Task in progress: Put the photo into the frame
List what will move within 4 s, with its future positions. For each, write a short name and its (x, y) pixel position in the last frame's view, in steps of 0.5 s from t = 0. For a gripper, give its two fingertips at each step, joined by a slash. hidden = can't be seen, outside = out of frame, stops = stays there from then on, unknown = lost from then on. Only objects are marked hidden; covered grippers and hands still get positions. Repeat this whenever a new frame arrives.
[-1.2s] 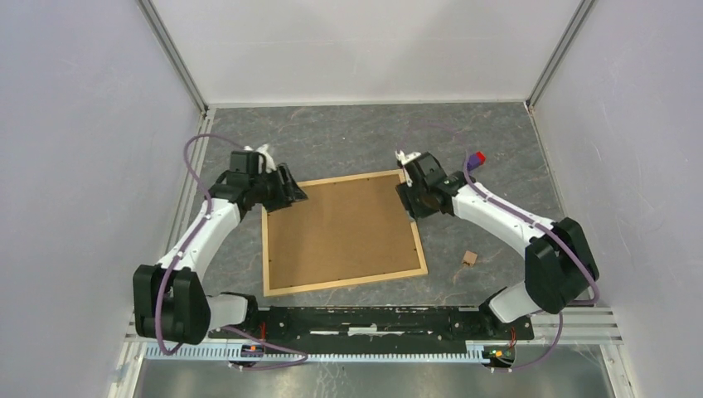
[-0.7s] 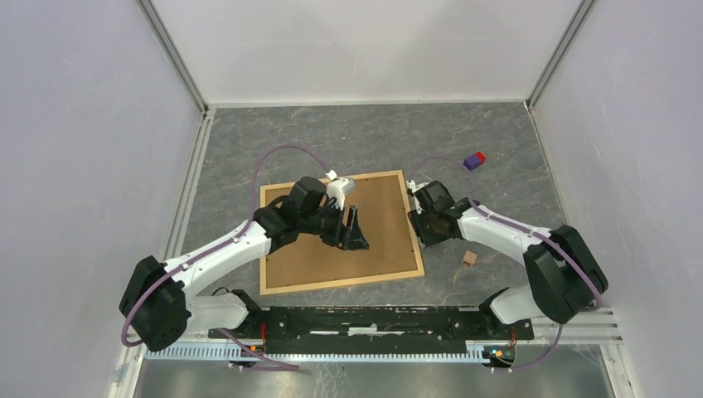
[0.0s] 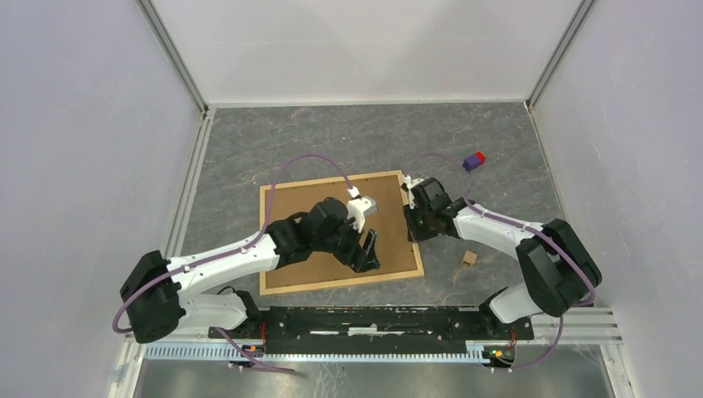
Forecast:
wooden picture frame: (338, 231) (338, 232) (338, 230) (328, 210) (309, 177) (291, 144) (296, 164) (302, 187) (309, 209)
robot's left gripper: (363, 251)/(379, 265) (376, 264)/(390, 288) (385, 257)/(393, 281) (381, 252)/(382, 255) (371, 165)/(376, 170) (309, 96)/(315, 96) (305, 79)/(310, 77) (255, 140)/(256, 136) (224, 176)/(237, 162)
robot's right gripper: (410, 237)/(415, 236) (415, 232)/(415, 232) (416, 229)/(416, 229) (413, 216)/(413, 216) (442, 110)/(478, 105) (453, 143)/(489, 140) (409, 178)/(437, 172) (406, 186)/(432, 179) (420, 199)/(448, 189)

